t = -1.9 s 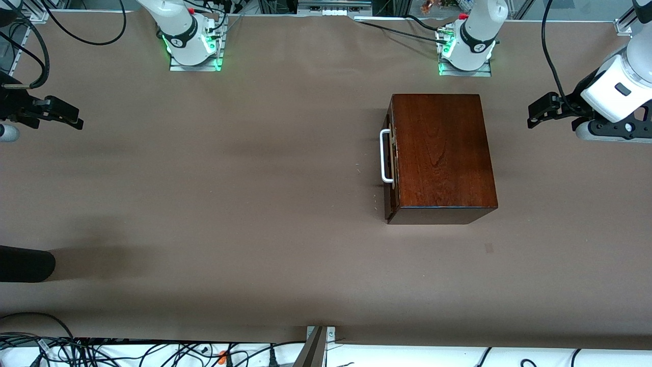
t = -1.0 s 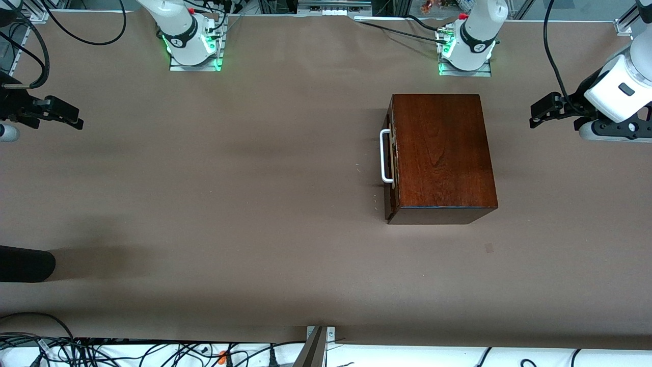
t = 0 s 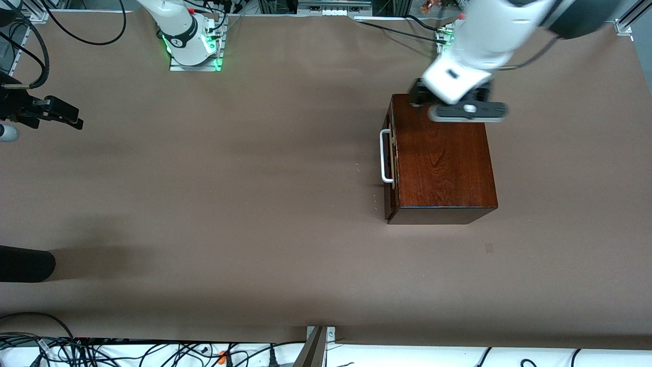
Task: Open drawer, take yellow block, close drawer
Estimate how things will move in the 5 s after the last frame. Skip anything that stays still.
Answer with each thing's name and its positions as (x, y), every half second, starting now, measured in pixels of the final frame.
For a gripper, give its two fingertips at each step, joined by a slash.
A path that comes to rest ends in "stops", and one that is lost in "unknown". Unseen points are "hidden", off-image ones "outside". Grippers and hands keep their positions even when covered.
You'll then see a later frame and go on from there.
wooden drawer with white handle: (432, 157) (432, 157) (432, 157) (432, 157) (432, 157) (432, 157) (431, 157) (423, 157) (411, 157) (400, 157) (390, 157)
yellow block: hidden hidden hidden hidden hidden hidden hidden hidden (387, 142) (380, 142) (371, 142)
robot's left gripper: (419, 109)/(458, 109) (357, 115)/(392, 113) (353, 136)/(384, 132) (352, 145)/(381, 143) (355, 150)/(383, 149) (357, 155)/(385, 154) (356, 157)/(384, 156) (345, 157)/(372, 156) (332, 156)/(359, 154) (327, 157)/(354, 154) (314, 156)/(341, 154)

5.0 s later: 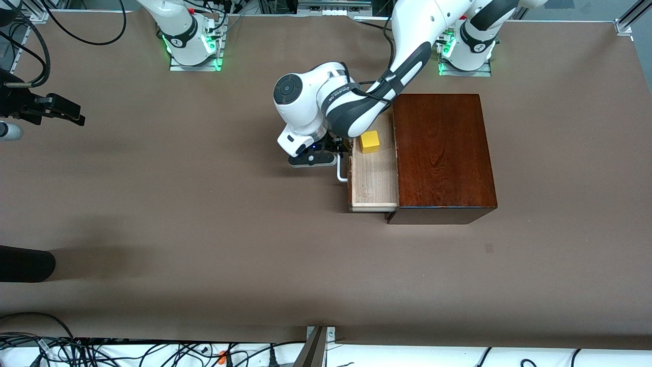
robot's left gripper: (313, 156)/(340, 154) (309, 156)/(337, 154) (301, 154)/(329, 153) (315, 148)/(347, 146) (367, 165)/(402, 159) (421, 171)/(459, 166) (482, 156)/(522, 156) (513, 137)/(552, 138) (524, 123)/(565, 126) (524, 119)/(565, 122) (524, 118)/(564, 122)
robot's right gripper: (42, 121)/(82, 122) (55, 122)/(93, 122) (56, 123)/(94, 123) (58, 123)/(95, 124) (83, 123)/(118, 128) (164, 135)/(193, 150) (249, 133)/(268, 157) (311, 110)/(326, 137) (349, 115)/(361, 141) (353, 123)/(364, 148) (353, 127)/(363, 151)

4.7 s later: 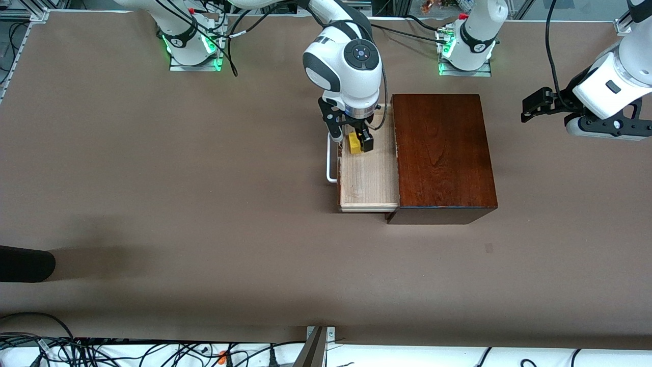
yellow block: (358, 142) (358, 143) (358, 143) (333, 153) (295, 168) (251, 182) (208, 191) (197, 191) (187, 190) stops
robot's left gripper: (524, 118)/(564, 122) (524, 118)/(564, 122) (524, 118)/(565, 122) (524, 118)/(565, 122) (528, 119)/(570, 122) (528, 119)/(570, 122) (521, 117)/(563, 122) (452, 112)/(490, 125) (362, 109)/(388, 133) (335, 112)/(337, 143) (324, 116)/(318, 143)
robot's right gripper: (353, 124)/(364, 148) (352, 131)/(361, 153) (355, 138)/(361, 152) (343, 141)/(349, 156) (297, 157)/(308, 172) (239, 181)/(253, 193) (188, 193)/(205, 200) (175, 196)/(192, 200) (176, 193)/(192, 193) (176, 189)/(192, 188) (166, 190)/(193, 188)

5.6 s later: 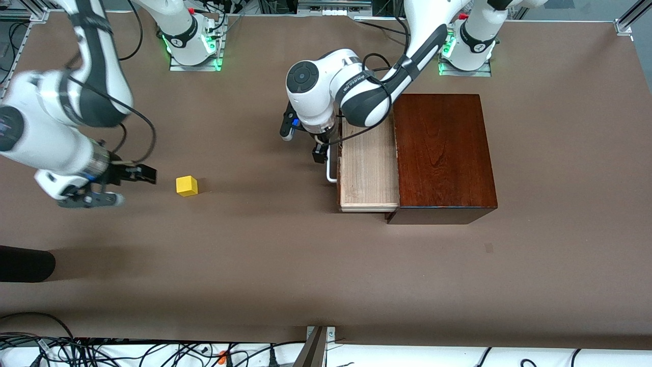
wooden drawer with white handle: (379, 157) (379, 157) (386, 157) (401, 157) (419, 157) (432, 157) stops
robot's left gripper: (332, 132)/(325, 158) (336, 138)/(330, 165) (344, 138)/(340, 164) (354, 137)/(352, 165) (375, 139)/(375, 167) (388, 139)/(390, 168) (389, 140)/(390, 168) (382, 138)/(388, 165) (352, 122)/(375, 142) (411, 119)/(451, 129) (491, 124)/(534, 130)
robot's right gripper: (122, 183)/(154, 181) (80, 173)/(119, 172) (46, 147)/(88, 147) (47, 126)/(89, 126) (38, 125)/(79, 125) stops

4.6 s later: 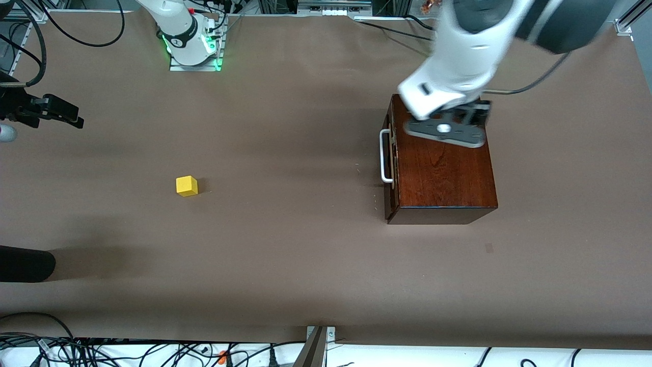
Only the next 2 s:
robot's left gripper: (421, 118)/(463, 127) (503, 124)/(547, 130) (527, 116)/(570, 116) (537, 118)/(579, 120) (537, 118)/(579, 120)

